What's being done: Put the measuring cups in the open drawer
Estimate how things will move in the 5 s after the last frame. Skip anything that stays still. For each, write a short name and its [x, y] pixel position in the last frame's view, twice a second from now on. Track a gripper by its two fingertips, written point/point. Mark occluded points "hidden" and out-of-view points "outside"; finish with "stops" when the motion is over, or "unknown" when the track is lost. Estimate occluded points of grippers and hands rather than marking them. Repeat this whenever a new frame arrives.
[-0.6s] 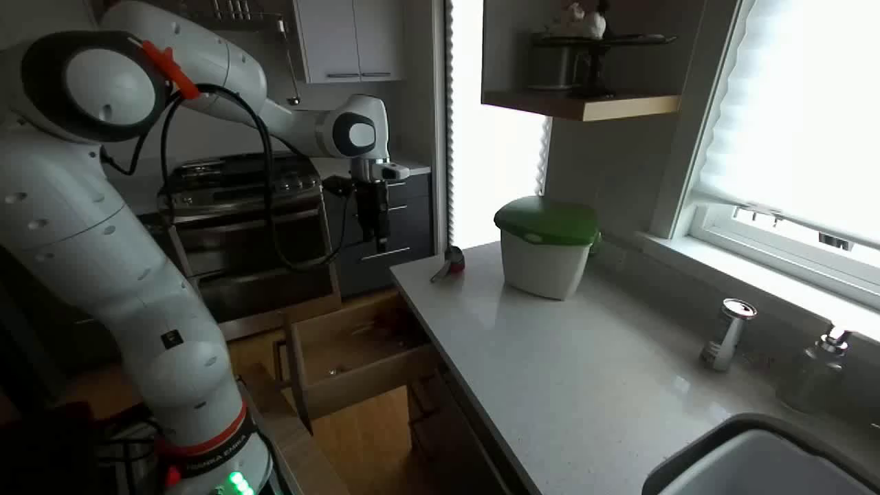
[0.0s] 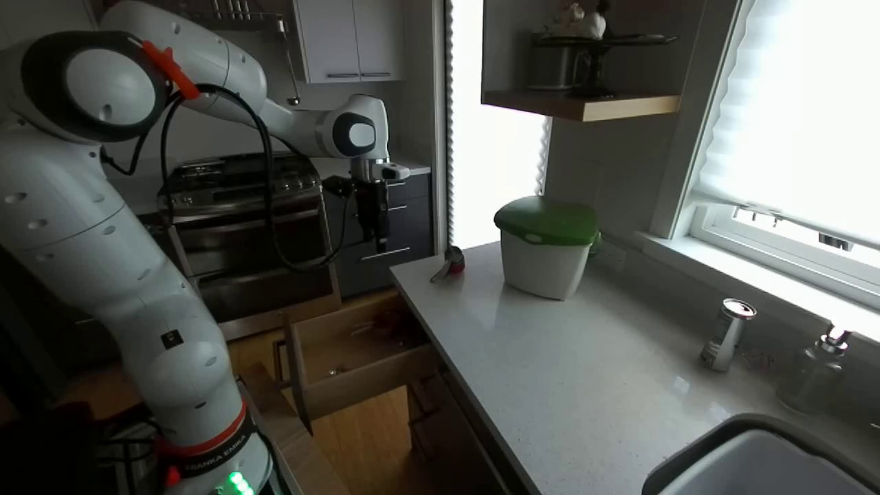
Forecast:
metal and red measuring cups: [450, 263] [450, 263] [450, 263] [450, 263] [450, 263] [450, 263] [450, 263] [450, 263] [450, 262] [444, 260] [432, 257]
gripper: [383, 252]/[371, 243] [389, 251]/[374, 242] [417, 257]/[397, 247] [437, 261]/[413, 253] [451, 264]/[427, 256] [460, 270]/[437, 263] [460, 275]/[437, 268] [454, 274]/[441, 271] [450, 273]/[445, 272] [445, 271]/[440, 270] [432, 263]/[426, 261]

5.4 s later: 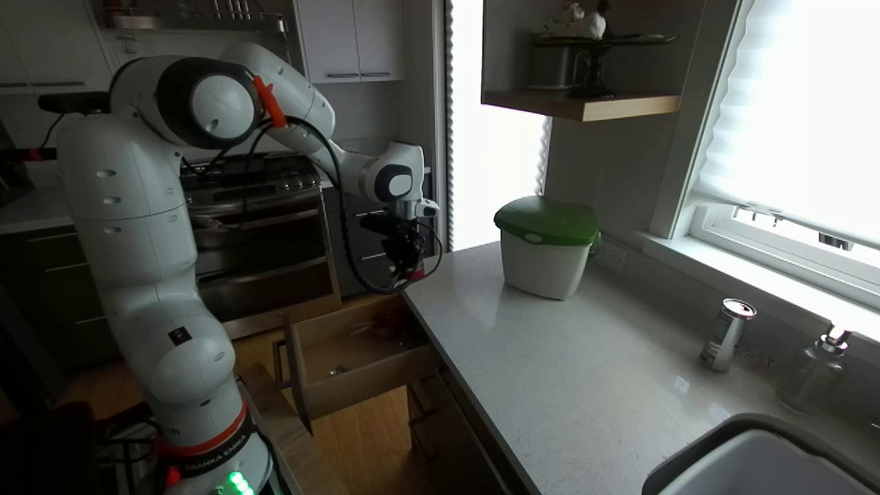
metal and red measuring cups: [408, 271] [380, 301] [365, 315] [365, 319] [370, 313] [377, 312] [382, 319] [386, 325] stops
gripper: [408, 278]/[402, 276] [370, 304]/[365, 300] [353, 324]/[349, 320] [349, 329]/[347, 324] [356, 318]/[354, 313] [367, 317]/[366, 312] [371, 326]/[371, 321] [375, 325]/[372, 309] [382, 319]/[377, 300] [387, 285]/[378, 267] [381, 254]/[366, 238]

